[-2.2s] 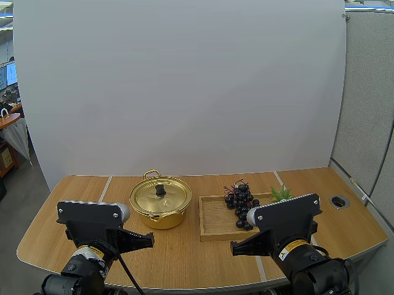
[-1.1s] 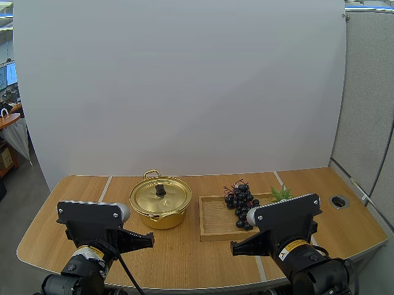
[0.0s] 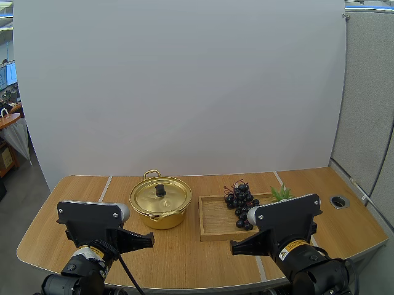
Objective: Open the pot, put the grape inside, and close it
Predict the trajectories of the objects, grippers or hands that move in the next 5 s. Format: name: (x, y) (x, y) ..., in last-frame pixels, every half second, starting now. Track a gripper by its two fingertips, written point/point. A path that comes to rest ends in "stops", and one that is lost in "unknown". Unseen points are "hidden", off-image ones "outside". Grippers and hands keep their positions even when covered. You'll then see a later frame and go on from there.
robot's left gripper: (120, 217)/(120, 217) (105, 171)/(105, 171) (82, 122)/(82, 122) (78, 126)/(78, 126) (125, 137)/(125, 137) (125, 144)/(131, 145) (114, 150)/(146, 159) (131, 165)/(153, 182) (150, 165)/(168, 178) (154, 170)/(170, 181) (155, 182)/(171, 192)
robot's right gripper: (263, 224)/(263, 224) (272, 178)/(272, 178) (288, 149)/(289, 149) (292, 157)/(293, 157) (266, 163)/(266, 163) (259, 169)/(267, 168) (245, 171)/(280, 169) stops

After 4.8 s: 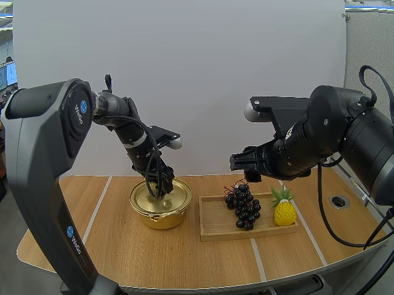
robot's left gripper: (155, 180)/(171, 191) (155, 183)/(171, 193) (155, 186)/(171, 196) (161, 189)/(167, 192) (157, 131)/(163, 136) outside outside stops
robot's right gripper: (246, 174)/(281, 172) (246, 174)/(281, 172) (246, 174)/(281, 172) (246, 174)/(281, 172) (246, 174)/(281, 172) (246, 174)/(281, 172) (245, 166)/(279, 164) (234, 177)/(264, 175) (229, 182)/(255, 179) (227, 194)/(252, 191) (231, 200)/(255, 198)

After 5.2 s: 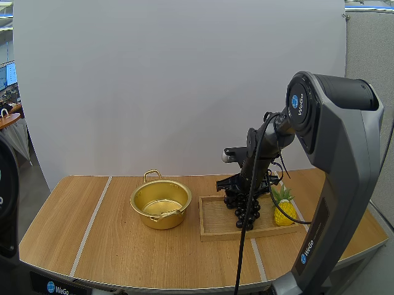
bunch of dark grapes: (243, 205) (241, 206) (241, 206) (244, 196) (236, 158) (203, 133) (175, 147) (162, 177) (162, 191) (161, 198) (161, 199)
robot's right gripper: (231, 202)/(255, 199) (230, 206)/(253, 204) (231, 206)/(246, 205) (234, 189)/(248, 188) (226, 144)/(241, 143) (201, 113)/(217, 113) (146, 146)/(160, 143) (147, 169)/(160, 165) (148, 184)/(159, 181) (149, 197)/(161, 193) (148, 200)/(159, 196)

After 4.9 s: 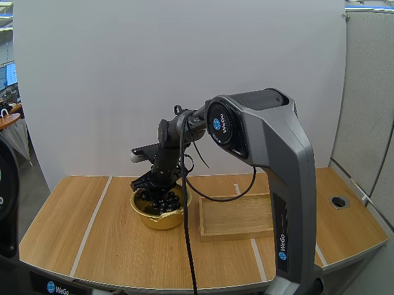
robot's left gripper: outside outside outside outside outside outside outside outside outside outside (145, 87)/(153, 92)
robot's right gripper: (148, 200)/(159, 196) (143, 201)/(164, 194) (134, 156)/(159, 151) (144, 128)/(175, 121) (189, 165)/(223, 150) (212, 206)/(245, 187) (231, 207)/(232, 206) stops

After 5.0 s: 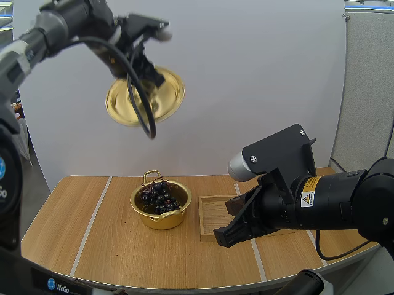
gold pot lid with black knob: (145, 96) (161, 158) (161, 180) (158, 191) (159, 195) stops
robot's left gripper: (145, 87)/(153, 92) (162, 150)/(168, 154) (163, 170)/(169, 173) (160, 185)/(165, 189) (160, 188)/(166, 192) (163, 189)/(169, 193) (159, 178)/(172, 191) (150, 109)/(167, 130) (116, 9)/(145, 45) outside outside/(77, 17)
robot's right gripper: (231, 206)/(232, 206) (231, 206)/(231, 206) (231, 206)/(231, 206) (231, 206)/(231, 206) (231, 206)/(231, 206) (231, 206)/(231, 206) (231, 206)/(231, 206) (232, 206)/(232, 206) (232, 205)/(232, 205) (251, 184)/(251, 184) (269, 147)/(270, 147)

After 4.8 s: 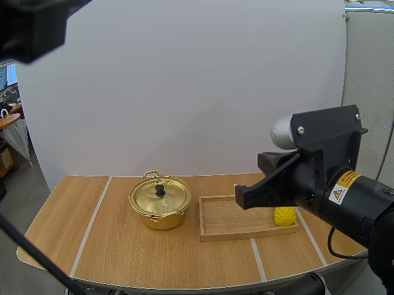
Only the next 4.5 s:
robot's left gripper: outside (16, 58)/(76, 65) (66, 120)/(115, 127) (80, 143)/(123, 151) (99, 146)/(100, 146) (106, 170)/(106, 170) (117, 194)/(117, 194) (123, 216)/(123, 216) stops
robot's right gripper: (261, 161)/(262, 161) (275, 129)/(275, 129) (282, 109)/(283, 109) (273, 140)/(273, 140) (265, 179)/(265, 179) (262, 196)/(262, 196) (261, 212)/(261, 212) (261, 224)/(261, 224) stops

